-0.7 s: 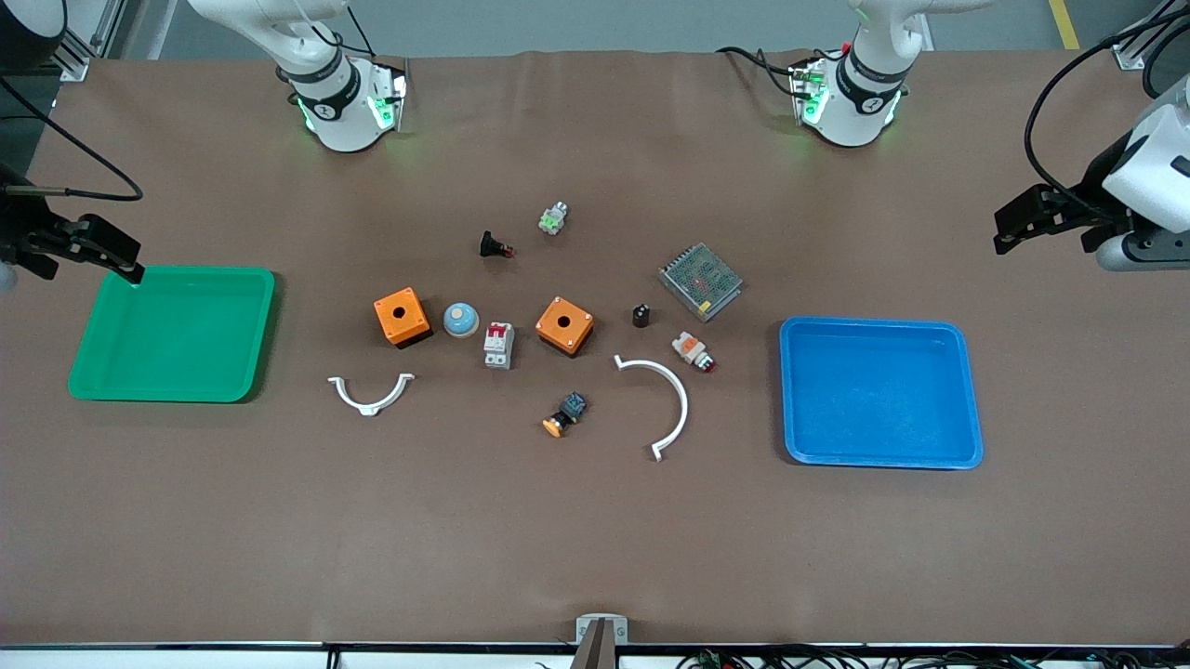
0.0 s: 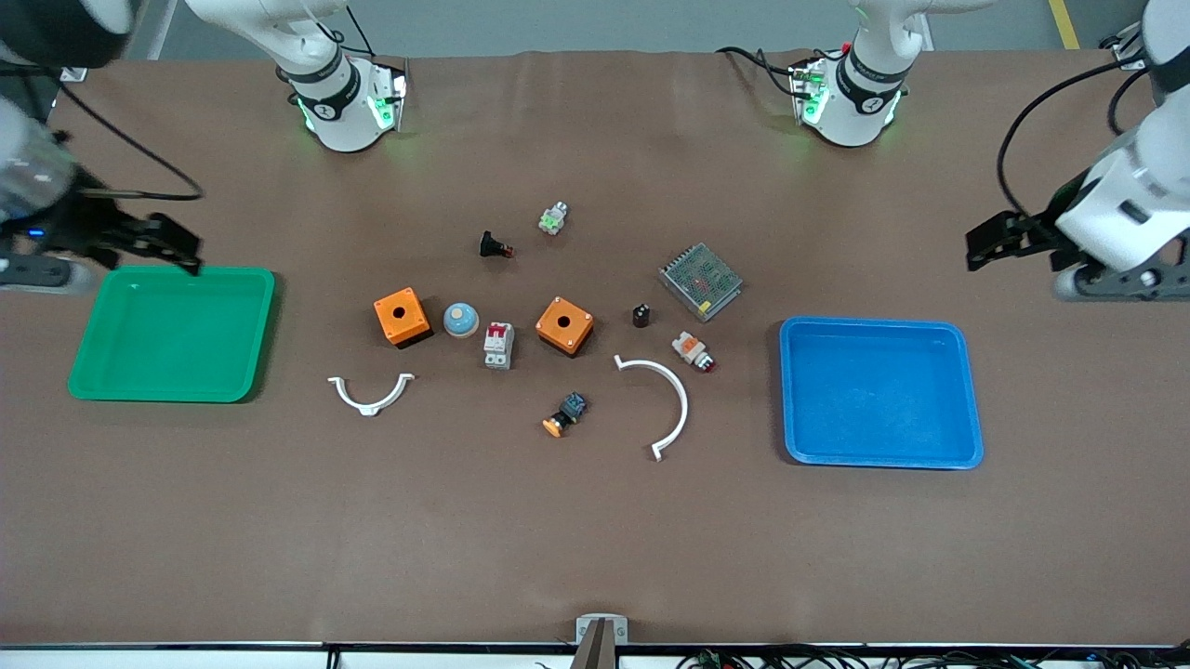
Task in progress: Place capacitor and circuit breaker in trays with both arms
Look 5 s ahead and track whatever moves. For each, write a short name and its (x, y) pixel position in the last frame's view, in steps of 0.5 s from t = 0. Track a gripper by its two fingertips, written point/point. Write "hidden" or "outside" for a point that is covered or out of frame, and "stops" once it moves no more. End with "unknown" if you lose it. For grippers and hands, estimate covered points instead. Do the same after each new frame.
white circuit breaker with red switches: (498, 346) (498, 346) (498, 346) (498, 346) (498, 346) (498, 346) (486, 341) (456, 327) (426, 312) (288, 304) (117, 299)
small black capacitor: (640, 316) (640, 316) hidden hidden hidden hidden hidden hidden (905, 394) stops
robot's left gripper: (974, 264)/(1051, 263) (803, 320)/(868, 313) (681, 343)/(730, 323) (635, 344)/(667, 320) (628, 328)/(655, 306) (632, 317)/(647, 304) (678, 338)/(691, 325) (821, 376)/(834, 360) (894, 387)/(907, 372) (891, 395)/(902, 382) (889, 400)/(905, 382)
robot's right gripper: (117, 264)/(193, 269) (360, 254)/(423, 265) (443, 292)/(498, 302) (473, 315)/(525, 314) (464, 325)/(514, 325) (466, 335)/(514, 336) (477, 340)/(512, 341) (486, 339)/(506, 339) (442, 302)/(465, 303) (237, 286)/(263, 287) (94, 295)/(120, 294)

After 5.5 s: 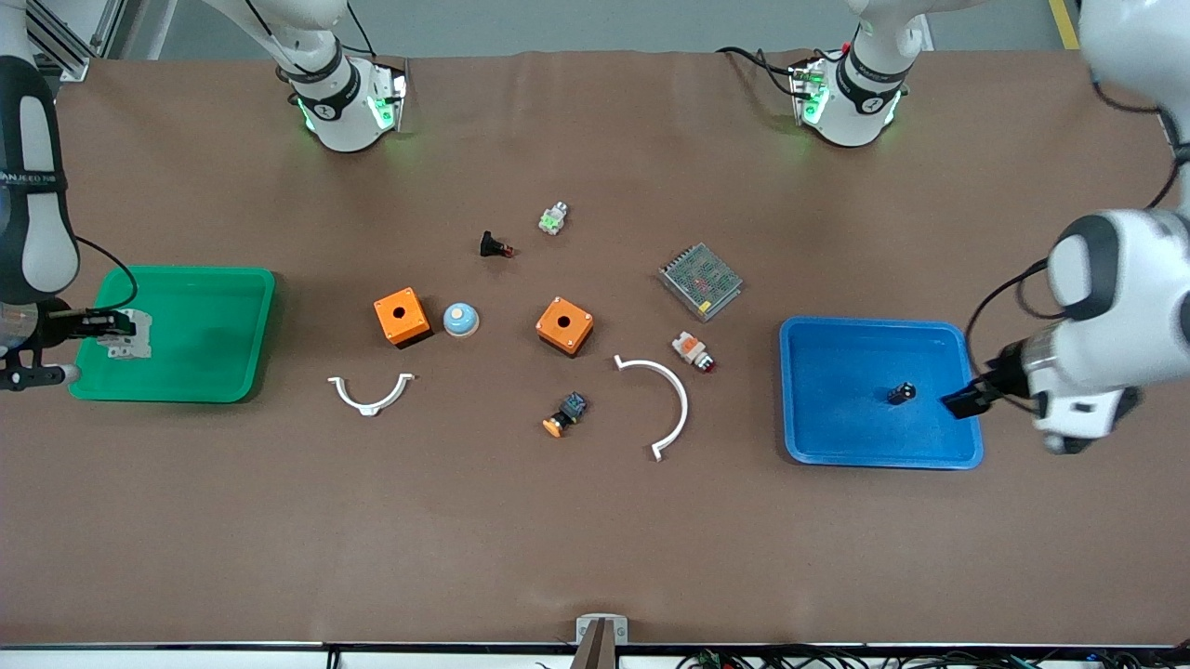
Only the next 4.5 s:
white circuit breaker with red switches: (128, 334) (146, 343) (162, 345) stops
robot's left gripper: (947, 404)/(988, 369) (1038, 367)/(1103, 343) (1055, 289)/(1134, 275) (1026, 250)/(1105, 242) (1022, 247)/(1101, 239) (1023, 247)/(1103, 239) (1019, 246)/(1099, 239) (1012, 241)/(1093, 235) stops
robot's right gripper: (107, 331)/(131, 328) (130, 342)/(151, 341) (142, 339)/(161, 340) (151, 343)/(174, 344) (95, 315)/(145, 318) (128, 257)/(188, 267) (159, 246)/(224, 256) (98, 243)/(166, 250) (48, 240)/(122, 248) (26, 242)/(103, 249)

